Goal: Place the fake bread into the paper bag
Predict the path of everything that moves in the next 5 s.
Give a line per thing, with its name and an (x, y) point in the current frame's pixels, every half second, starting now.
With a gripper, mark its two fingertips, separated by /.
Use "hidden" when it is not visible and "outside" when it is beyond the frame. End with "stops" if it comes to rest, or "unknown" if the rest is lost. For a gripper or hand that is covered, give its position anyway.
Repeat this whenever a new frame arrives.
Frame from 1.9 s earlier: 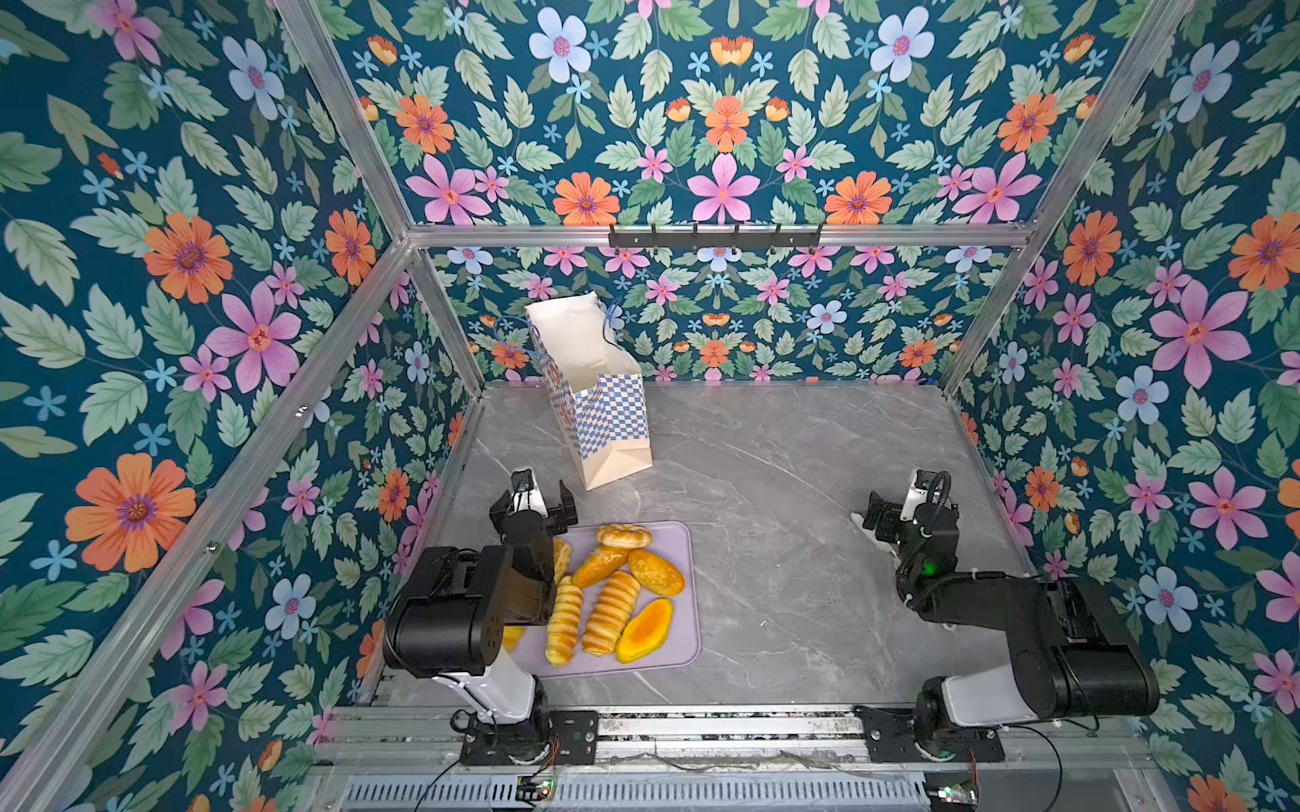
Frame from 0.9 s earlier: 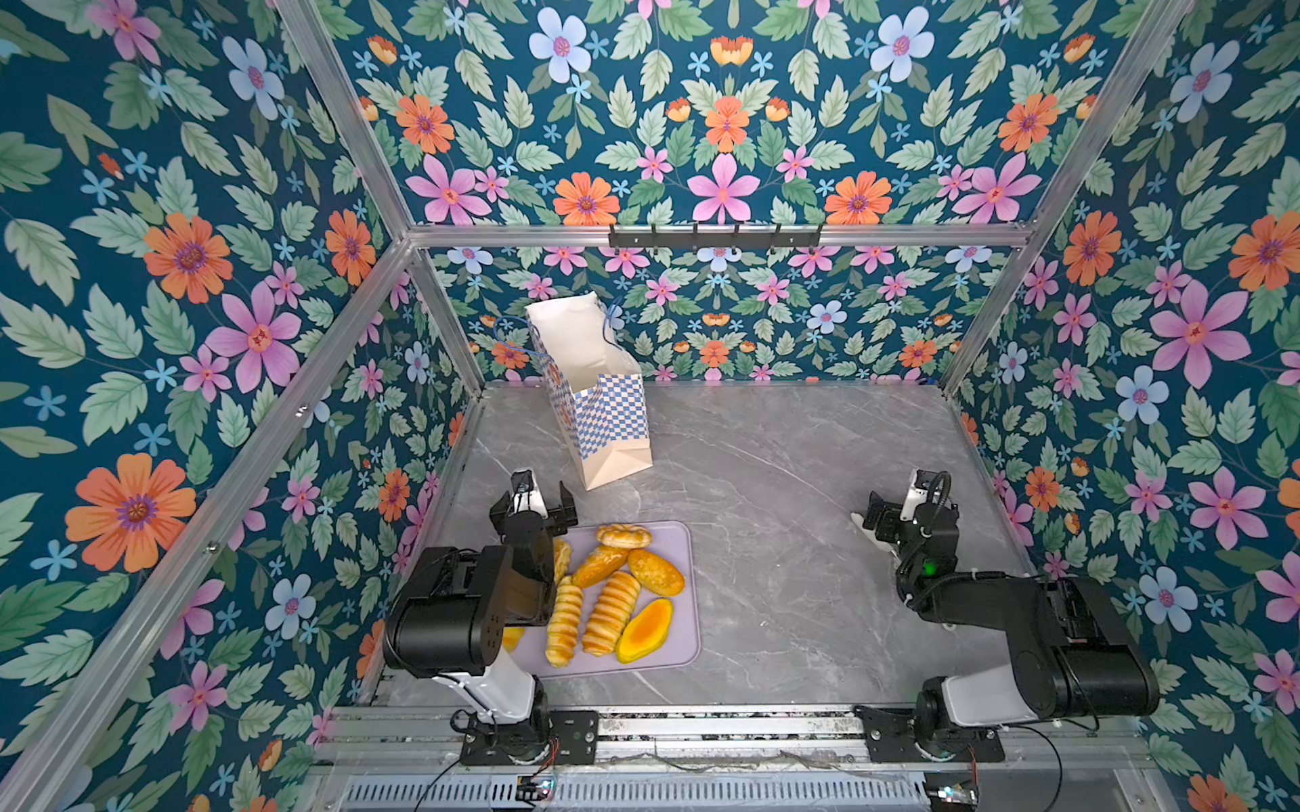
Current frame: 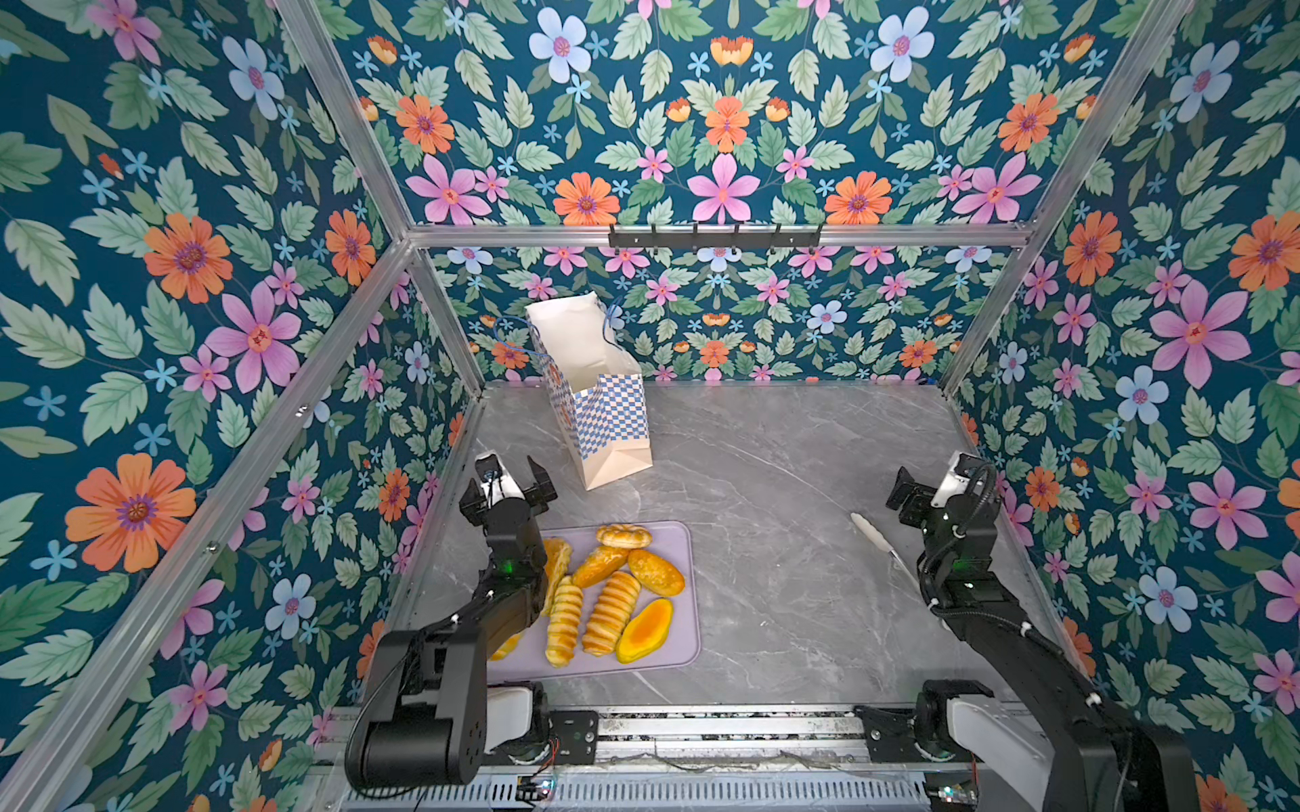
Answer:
lilac tray: (589, 599) (589, 599) (589, 599) (589, 599) (589, 599) (590, 599) (596, 600) (615, 597) (676, 566) (724, 531) (724, 521)
slim pale ridged bread: (565, 619) (565, 619) (565, 619) (565, 619) (565, 619) (566, 619) (572, 620) (594, 614) (655, 579) (702, 543) (706, 532)
thick ridged bread: (611, 611) (611, 611) (611, 611) (611, 611) (611, 611) (613, 611) (619, 612) (640, 607) (698, 576) (743, 543) (744, 533)
round striped bun: (504, 631) (504, 631) (504, 631) (504, 631) (504, 631) (505, 632) (512, 634) (532, 628) (595, 586) (644, 545) (647, 534)
rectangular golden bread: (546, 577) (546, 577) (546, 577) (546, 577) (546, 577) (547, 577) (553, 578) (573, 573) (635, 538) (684, 505) (686, 495)
smooth orange oval bread: (644, 629) (644, 629) (644, 629) (644, 629) (644, 629) (645, 629) (653, 629) (673, 623) (729, 594) (774, 563) (774, 553)
sesame oval bread: (654, 572) (654, 572) (654, 572) (654, 572) (654, 572) (655, 572) (662, 572) (681, 567) (741, 542) (787, 516) (790, 506)
small hot dog bun: (624, 536) (624, 536) (624, 536) (624, 536) (624, 536) (624, 536) (629, 536) (648, 531) (710, 506) (759, 481) (760, 472)
small golden oval roll: (599, 566) (599, 566) (599, 566) (599, 566) (599, 566) (600, 566) (606, 566) (626, 560) (688, 532) (736, 502) (738, 492)
left gripper: (471, 479)/(532, 457) (452, 460)/(502, 442) (538, 485)/(562, 495) (556, 491)/(575, 502) (559, 493)/(577, 503) (554, 493)/(572, 503) (552, 491)/(570, 502) (550, 488)/(570, 500) (552, 484)/(572, 496) stops
right gripper: (900, 469)/(955, 479) (923, 490)/(955, 496) (799, 560)/(818, 543) (726, 593)/(733, 572) (691, 607)/(693, 584) (688, 609)/(690, 592) (693, 608)/(695, 596) (712, 603)/(714, 595) (769, 582)/(771, 574) (812, 554)/(814, 546) (815, 535)/(819, 523)

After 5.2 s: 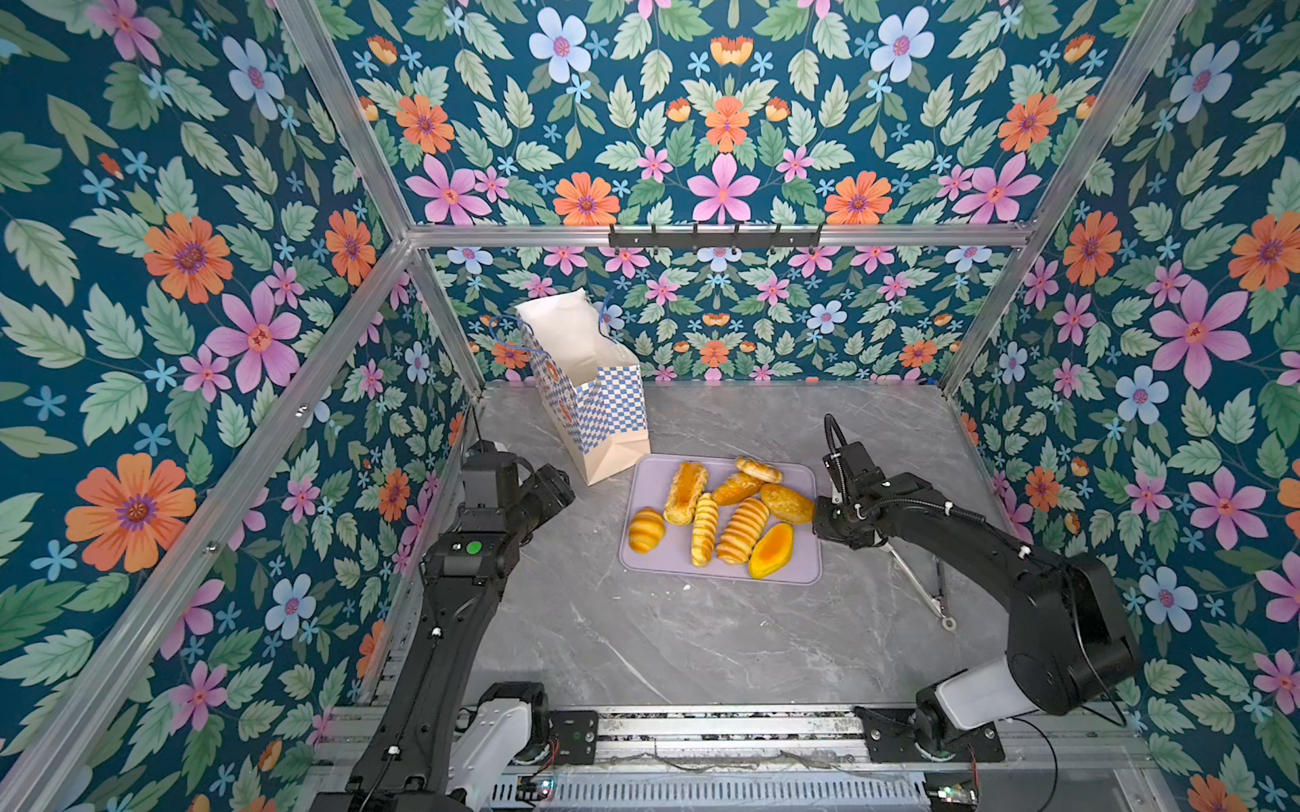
checkered paper bag: (587, 388) (587, 388) (587, 388) (580, 392) (558, 426) (518, 478) (503, 496) stops
left gripper: (550, 469)/(571, 483) (538, 396)/(557, 408) (558, 356)/(573, 369) (555, 360)/(563, 366) (524, 395)/(532, 401) (480, 436)/(490, 442) (486, 406)/(506, 418) (615, 438)/(635, 444) (633, 482)/(650, 486) (622, 493)/(633, 499) (629, 484)/(638, 490)
right gripper: (815, 528)/(819, 514) (792, 522)/(800, 501) (794, 540)/(806, 519) (792, 547)/(804, 528) (762, 552)/(774, 531) (753, 546)/(765, 525) (761, 554)/(774, 533) (804, 553)/(817, 533) (822, 572)/(831, 552) (815, 580)/(821, 562) (810, 574)/(815, 558)

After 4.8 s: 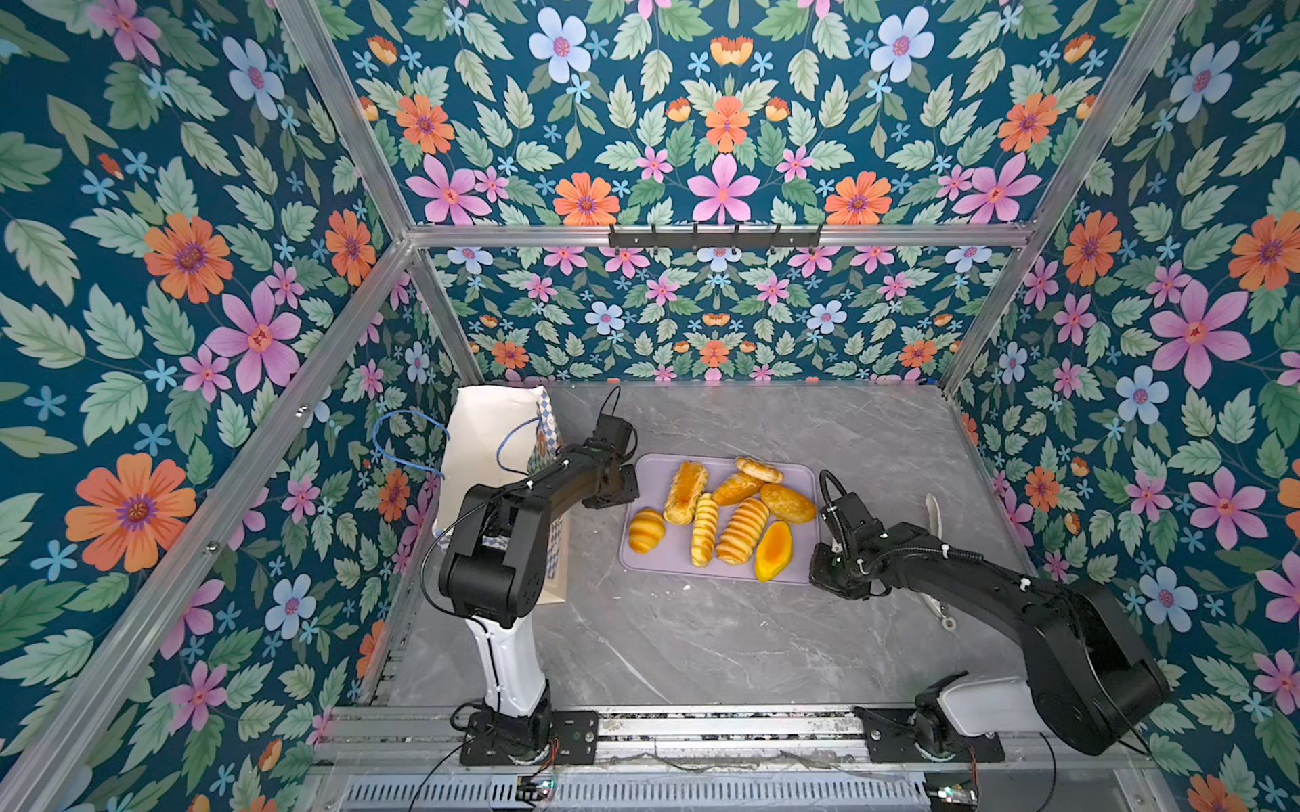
lilac tray: (721, 518) (721, 518) (721, 516) (721, 516) (721, 510) (717, 481) (720, 463) (739, 460) (768, 466) (787, 473) (790, 475)
slim pale ridged bread: (705, 528) (705, 528) (705, 526) (705, 526) (705, 520) (701, 491) (704, 473) (724, 470) (756, 474) (772, 481) (774, 483)
thick ridged bread: (741, 530) (741, 530) (741, 528) (741, 528) (741, 522) (737, 491) (741, 473) (759, 468) (790, 476) (806, 485) (808, 487)
round striped bun: (646, 530) (646, 530) (646, 528) (646, 528) (646, 522) (646, 495) (651, 481) (672, 476) (701, 478) (716, 483) (717, 485)
rectangular golden bread: (685, 491) (685, 491) (685, 490) (685, 489) (685, 485) (682, 459) (684, 444) (704, 441) (735, 445) (752, 451) (754, 453)
smooth orange oval bread: (772, 550) (772, 550) (772, 547) (772, 546) (772, 540) (768, 512) (769, 485) (793, 482) (822, 492) (837, 501) (839, 503)
sesame oval bread: (788, 503) (788, 503) (788, 502) (788, 501) (786, 495) (780, 467) (779, 446) (798, 442) (830, 453) (848, 463) (851, 465)
small hot dog bun: (758, 469) (758, 469) (758, 467) (758, 467) (758, 463) (752, 436) (751, 418) (768, 415) (802, 424) (821, 431) (823, 432)
small golden oval roll: (735, 489) (735, 489) (735, 487) (735, 487) (735, 481) (731, 455) (732, 436) (751, 433) (783, 439) (800, 447) (802, 449)
left gripper: (626, 487)/(636, 493) (633, 478)/(641, 484) (628, 479)/(637, 485) (638, 479)/(646, 485) (640, 475)/(646, 479) (638, 449)/(644, 453) (639, 438)/(645, 442) (658, 435)/(664, 439) (689, 437)/(695, 441) (682, 429)/(693, 433) (619, 417)/(635, 424)
right gripper: (810, 577)/(817, 558) (809, 571)/(813, 556) (808, 565)/(811, 556) (808, 564)/(810, 556) (806, 556)/(808, 548) (800, 524)/(802, 516) (801, 495)/(804, 486) (819, 483)/(830, 466) (841, 483)/(855, 463) (849, 487)/(865, 468) (837, 484)/(855, 466)

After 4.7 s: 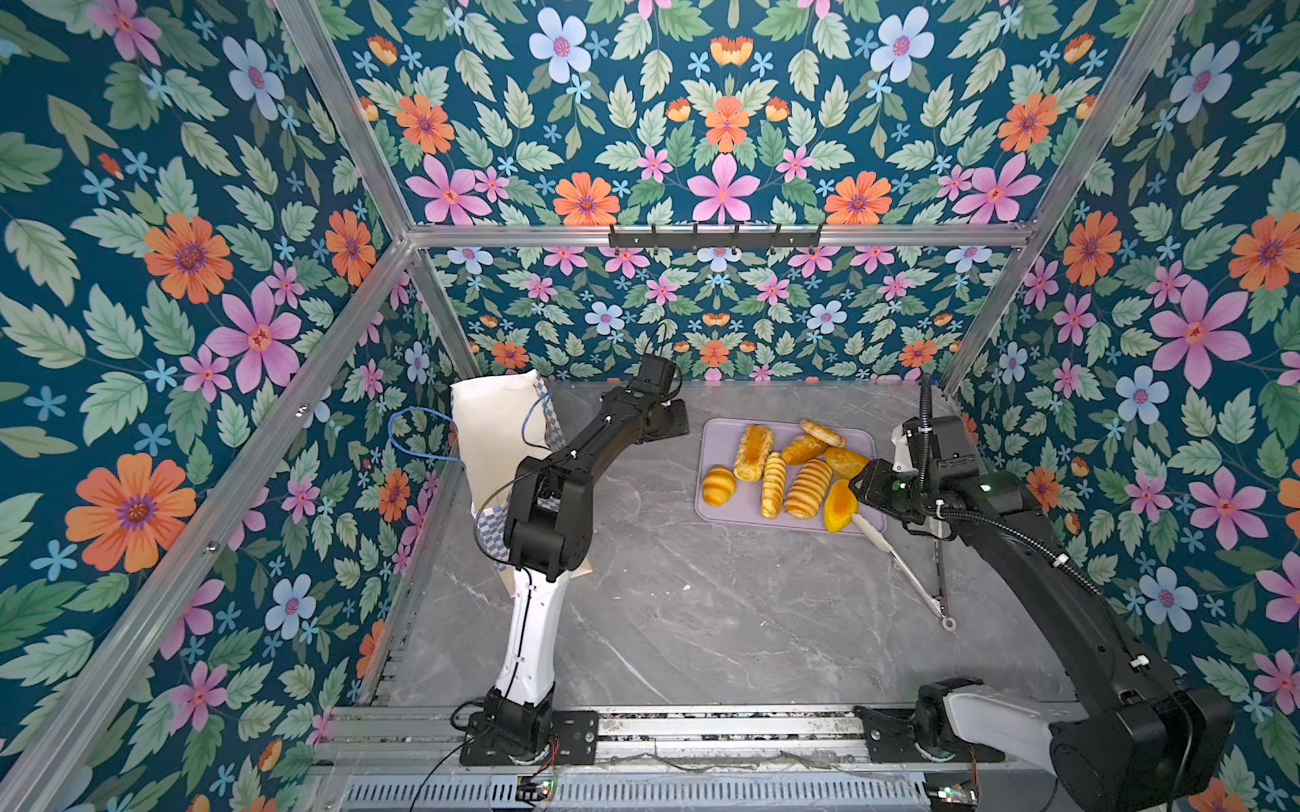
checkered paper bag: (518, 481) (518, 481) (518, 481) (518, 481) (533, 472) (570, 467) (600, 472) (616, 478) (630, 483) stops
left gripper: (672, 424)/(687, 428) (592, 414)/(609, 421) (511, 403)/(532, 414) (478, 432)/(499, 447) (492, 445)/(510, 464) (530, 435)/(547, 459) (555, 433)/(571, 457) (568, 435)/(584, 455) (579, 440)/(595, 455) (582, 453)/(596, 464) (588, 451)/(603, 461)
right gripper: (849, 487)/(865, 469) (831, 483)/(849, 464) (813, 478)/(833, 460) (796, 488)/(818, 471) (795, 497)/(816, 481) (809, 495)/(829, 479) (819, 494)/(839, 477) (824, 498)/(842, 480) (835, 509)/(851, 490) (878, 549)/(893, 529) (903, 557)/(921, 538)

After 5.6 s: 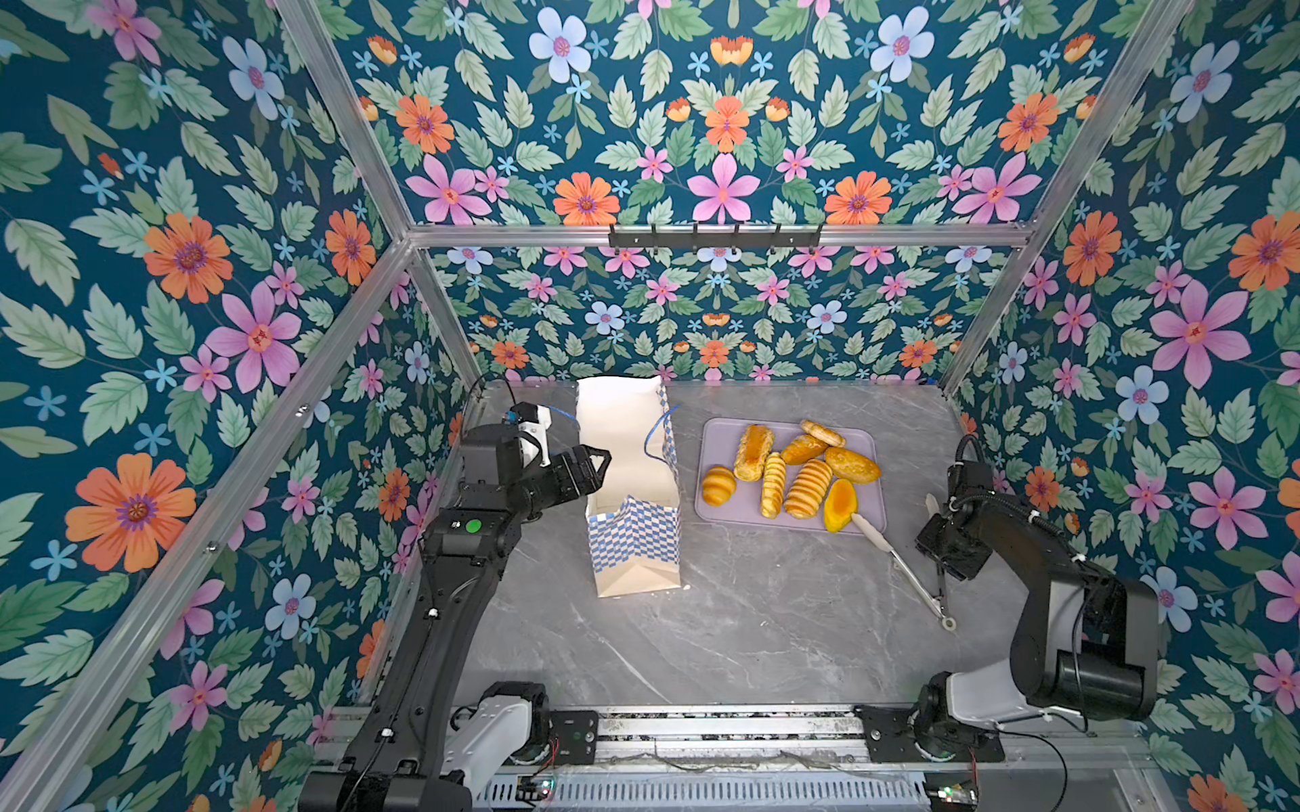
metal tongs with white tips: (916, 562) (935, 553) (949, 541) (951, 536) (951, 536) (949, 534) (947, 523) (953, 503) (920, 492) (873, 484) (834, 485)
left gripper: (595, 449)/(611, 457) (591, 450)/(607, 458) (587, 453)/(603, 461) (584, 452)/(601, 461) (580, 451)/(597, 459) (579, 451)/(595, 459) (577, 449)/(594, 457) (575, 446)/(592, 454) (560, 446)/(576, 457) (540, 448)/(556, 462) (583, 447)/(595, 476)
right gripper: (920, 546)/(940, 528) (938, 554)/(960, 536) (947, 553)/(974, 537) (946, 531)/(975, 520) (915, 544)/(949, 540) (913, 547)/(955, 557) (920, 540)/(957, 551) (931, 525)/(964, 533) (904, 516)/(933, 515) (862, 510)/(887, 499) (826, 511)/(851, 499)

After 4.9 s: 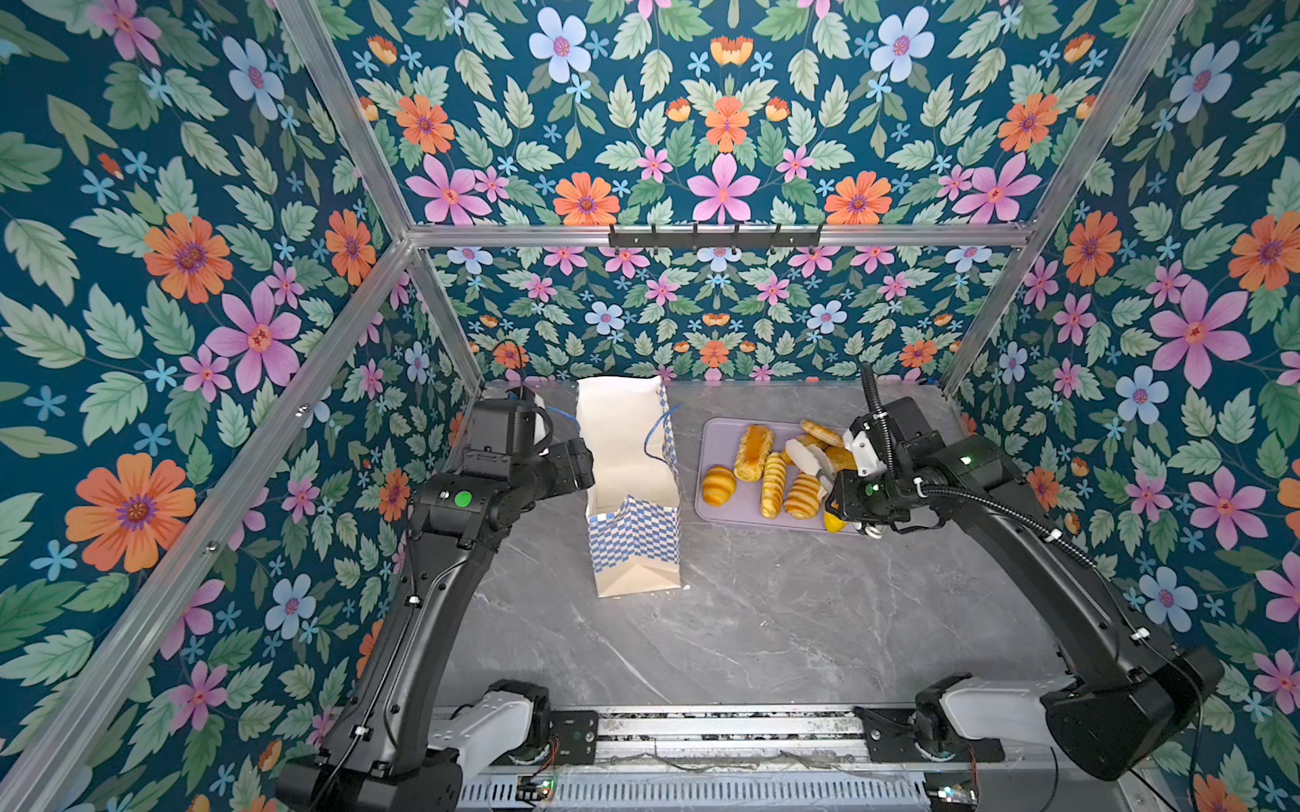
slim pale ridged bread: (774, 483) (774, 483) (774, 483) (774, 483) (774, 483) (774, 482) (778, 475) (785, 460) (783, 424) (738, 378) (666, 353)
metal tongs with white tips: (837, 483) (812, 495) (800, 504) (793, 505) (784, 501) (780, 500) (789, 500) (804, 494) (812, 471) (781, 435) (721, 414)
right gripper: (829, 510)/(853, 497) (808, 524)/(835, 514) (794, 528)/(823, 518) (782, 528)/(814, 518) (774, 525)/(804, 515) (773, 523)/(798, 514) (782, 522)/(803, 514) (796, 519)/(817, 511) (809, 502)/(830, 491) (780, 465)/(803, 451) (725, 443)/(747, 426)

